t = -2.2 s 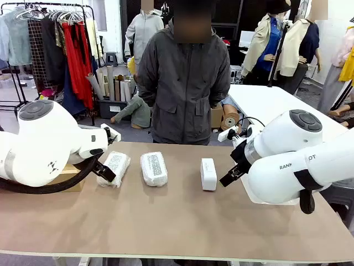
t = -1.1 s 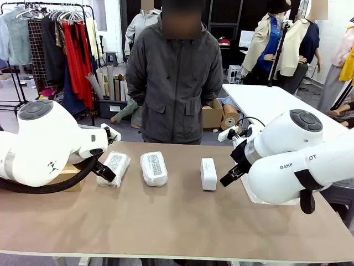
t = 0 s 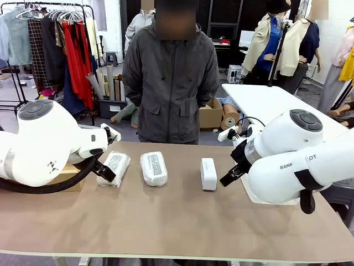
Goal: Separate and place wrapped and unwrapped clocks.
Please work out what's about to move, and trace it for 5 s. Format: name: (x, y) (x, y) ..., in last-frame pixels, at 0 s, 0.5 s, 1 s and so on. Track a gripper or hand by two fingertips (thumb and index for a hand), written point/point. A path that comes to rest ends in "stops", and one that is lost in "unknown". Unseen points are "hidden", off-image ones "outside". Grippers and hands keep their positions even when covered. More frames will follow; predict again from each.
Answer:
robot's left gripper: (111, 180)/(93, 168) (111, 180)/(93, 168) (111, 180)/(93, 168) (111, 187)/(94, 175) (109, 184)/(99, 171) (101, 176)/(104, 160) (100, 176)/(104, 160) (99, 168)/(105, 153) (91, 136)/(100, 123) (83, 119)/(94, 109) (83, 118)/(92, 106)
robot's right gripper: (239, 172)/(222, 184) (239, 172)/(222, 184) (239, 172)/(222, 184) (236, 176)/(219, 188) (233, 172)/(221, 186) (233, 156)/(229, 171) (233, 155)/(231, 171) (234, 144)/(232, 160) (232, 120)/(234, 134) (243, 109)/(248, 121) (252, 108)/(257, 118)

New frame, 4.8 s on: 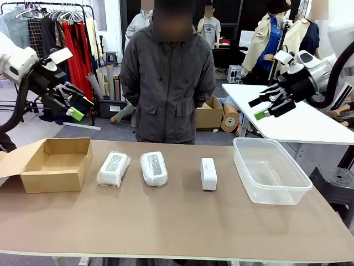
hand on the left: outside outside (137, 135)/(134, 139) (134, 144)/(131, 149) (128, 140)/(124, 145) (121, 133)/(115, 138) (121, 135)/(115, 143) (123, 135)/(117, 143) (127, 133)/(121, 142) (131, 132)/(124, 140) (133, 131)/(126, 139)
robot's right gripper: (250, 106)/(256, 117) (254, 109)/(259, 119) (255, 111)/(261, 121) stops

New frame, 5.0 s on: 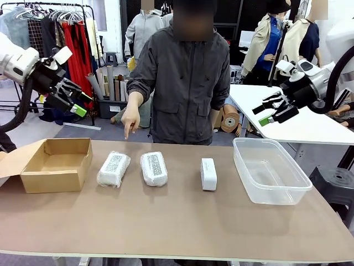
robot's left gripper: (84, 114)/(91, 102) (83, 132)/(85, 121) (91, 140)/(80, 128) (96, 144)/(85, 132) (101, 151)/(89, 140) (120, 152)/(100, 145) (124, 152)/(104, 147) (125, 151)/(106, 146) (123, 154)/(102, 150) (121, 159)/(100, 157) (123, 166)/(102, 162)

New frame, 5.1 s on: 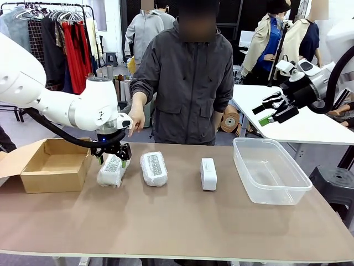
bubble-wrapped white clock: (113, 169) (113, 169) (113, 169) (113, 168) (113, 165) (114, 153) (119, 127) (124, 106) (126, 100) stops
hand on the left: (138, 131)/(129, 136) (138, 131)/(130, 138) (139, 132)/(131, 138) (141, 130)/(133, 137) (145, 125)/(138, 133) (148, 132)/(144, 138) outside outside outside outside outside
robot's left gripper: (124, 166)/(103, 163) (125, 168)/(105, 164) (124, 170)/(104, 165) (123, 172)/(106, 168) (123, 169)/(107, 165) (126, 155)/(108, 150) (130, 129)/(113, 124) (138, 105)/(120, 100) stops

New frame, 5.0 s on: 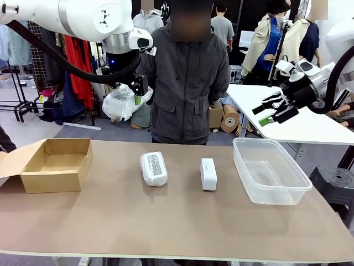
bubble-wrapped white clock: (127, 101) (113, 103) (81, 110) (64, 128) (58, 138) (58, 138) (59, 141) (58, 146) (57, 151) (55, 156) (54, 159)
robot's left gripper: (138, 103)/(120, 97) (124, 102)/(106, 96) (91, 114)/(71, 108) (73, 128)/(51, 125) (70, 137)/(49, 135) (70, 138)/(49, 136) (73, 140)/(53, 139) (70, 145)/(50, 145) (69, 151)/(50, 150) (68, 156)/(49, 156) (62, 158)/(42, 157)

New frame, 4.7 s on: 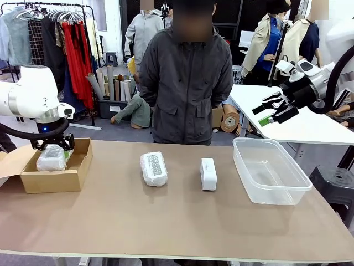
bubble-wrapped white clock: (55, 158) (53, 160) stops
robot's left gripper: (66, 157)/(47, 157) (60, 160)/(41, 159) (60, 162)/(41, 160) (60, 164)/(41, 161) (63, 161)/(40, 158) (64, 156)/(41, 153) (68, 148)/(45, 147) (68, 148)/(44, 147) (68, 148)/(45, 147) (67, 151)/(43, 149) (64, 140)/(46, 141)

